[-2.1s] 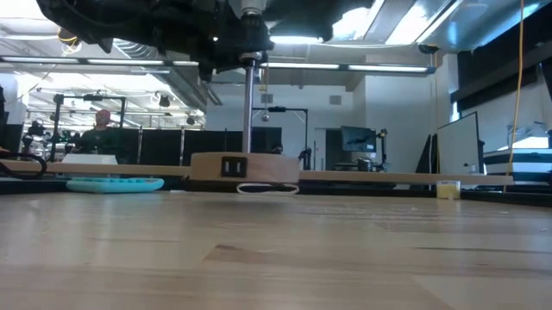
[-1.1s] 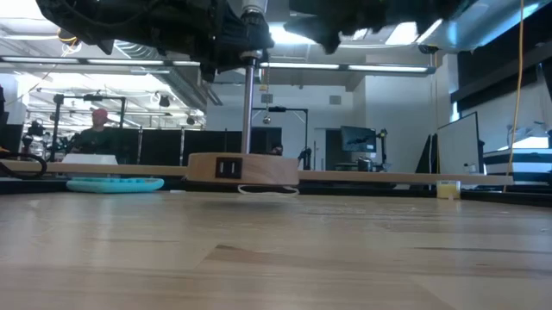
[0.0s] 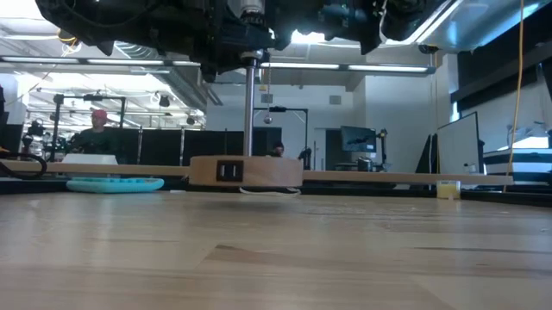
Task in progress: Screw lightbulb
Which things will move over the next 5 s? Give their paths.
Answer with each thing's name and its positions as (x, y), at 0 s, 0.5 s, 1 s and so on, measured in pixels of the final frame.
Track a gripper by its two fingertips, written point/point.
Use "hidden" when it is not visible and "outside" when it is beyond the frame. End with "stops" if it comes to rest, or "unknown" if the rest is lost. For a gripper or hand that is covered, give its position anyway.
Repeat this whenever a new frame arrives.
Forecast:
lamp with round wooden base: (248, 123) (249, 121) (252, 124) (247, 118) (242, 117) (238, 116) (235, 114) (237, 109) (242, 104) (247, 99) (253, 103)
white light bulb: (253, 2) (244, 2) (238, 3) hidden hidden hidden hidden hidden hidden hidden hidden
robot's left gripper: (271, 54)/(274, 43) (265, 55)/(270, 45) (262, 57)/(268, 49) (269, 45)/(272, 35) (271, 47)/(273, 35) (269, 45)/(273, 34) (259, 45)/(267, 39) (260, 41)/(268, 34) (280, 7)/outside (281, 8)/outside (269, 30)/(275, 20)
robot's right gripper: outside/(245, 1) outside/(244, 5) (250, 9)/(250, 9) outside/(262, 3) outside outside (230, 7)/(237, 16) outside outside outside outside

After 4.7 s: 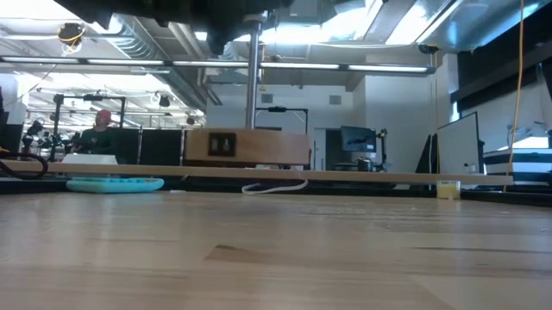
lamp with round wooden base: (249, 96) (254, 107) (241, 94) (241, 77) (241, 78) (239, 96) (237, 96) (242, 64) (226, 61) (226, 76) (234, 92)
robot's left gripper: (279, 19)/(280, 5) (273, 30)/(280, 21) (273, 19)/(279, 9) outside outside (270, 23)/(276, 14) (268, 21)/(274, 12) outside outside outside (263, 13)/(270, 3)

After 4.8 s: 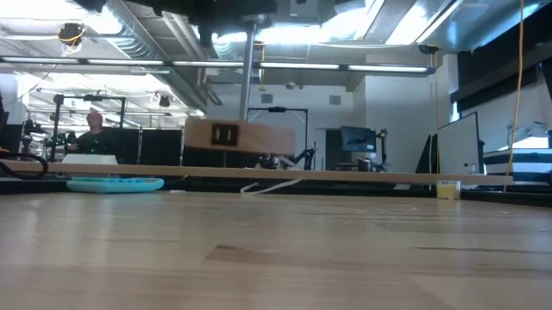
lamp with round wooden base: (243, 91) (221, 93) (226, 86) (231, 78) (224, 84) (240, 93) (228, 96) (239, 71) (222, 54) (225, 68) (234, 86)
robot's left gripper: (272, 14)/(276, 1) (261, 17)/(268, 9) (265, 10)/outside outside (277, 5)/outside (269, 15)/(275, 4) (261, 23)/(269, 15) outside outside outside (269, 13)/(274, 1)

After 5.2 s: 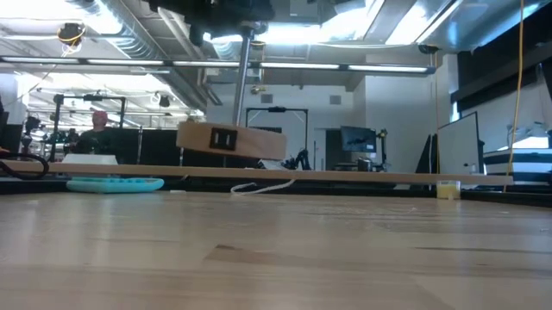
lamp with round wooden base: (235, 95) (233, 96) (237, 85) (230, 80) (229, 82) (237, 90) (241, 103) (250, 114) (246, 119) (237, 130) (230, 142)
white light bulb: hidden hidden hidden hidden hidden hidden hidden hidden hidden (250, 3) (239, 6)
robot's left gripper: (266, 17)/(273, 6) (266, 27)/(272, 17) (276, 10)/outside outside (279, 0)/outside (278, 10)/outside (270, 26)/(276, 14) (276, 38)/(283, 28) (274, 46)/(280, 37) (262, 60)/(267, 50) (255, 80)/(263, 65)
robot's right gripper: outside outside outside outside outside outside outside outside/(251, 4) outside outside/(309, 22) (313, 13)/(309, 39)

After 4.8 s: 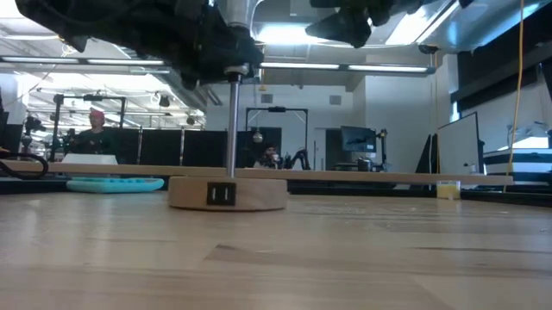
robot's left gripper: (257, 73)/(264, 61) (241, 73)/(245, 54) (211, 31)/(208, 6) (209, 29)/(206, 5) (210, 25)/outside (238, 30)/(225, 2) (255, 18)/outside (254, 30)/(255, 19) (252, 38)/(260, 27) (233, 33)/(239, 9) (238, 28)/(223, 7)
robot's right gripper: (311, 7)/(307, 35) (313, 31)/(309, 56) (264, 71)/(270, 93) (214, 60)/(226, 76) (216, 62)/(222, 70) (216, 63)/(221, 70) (216, 65)/(222, 73) (222, 74)/(230, 81) (224, 77)/(233, 84) (223, 76)/(231, 83) (219, 69)/(226, 76)

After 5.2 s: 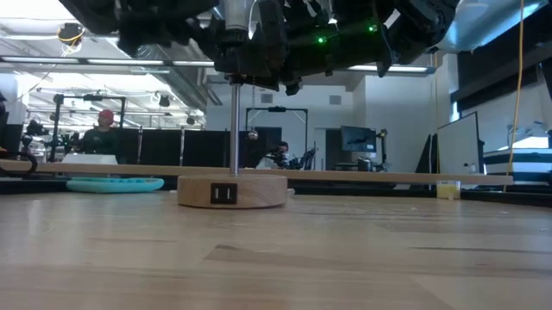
white light bulb: (237, 7) (238, 7) (248, 8) stops
robot's left gripper: (241, 25)/(220, 4) (253, 18)/outside (260, 21)/(247, 7) (253, 37)/(259, 28) (246, 42)/(257, 30) (244, 44)/(258, 31) (242, 31)/(251, 13) (209, 36)/(213, 20) (217, 85)/(222, 73) (248, 86)/(255, 73) (257, 86)/(262, 80)
robot's right gripper: (219, 68)/(226, 75) (220, 71)/(227, 78) (221, 73)/(229, 80) (226, 76)/(235, 83) (226, 77)/(235, 84) (221, 70)/(241, 86) (238, 56)/(255, 72) (247, 45)/(263, 63) (260, 26)/(274, 47) (261, 27)/(277, 47) (241, 19)/(263, 41)

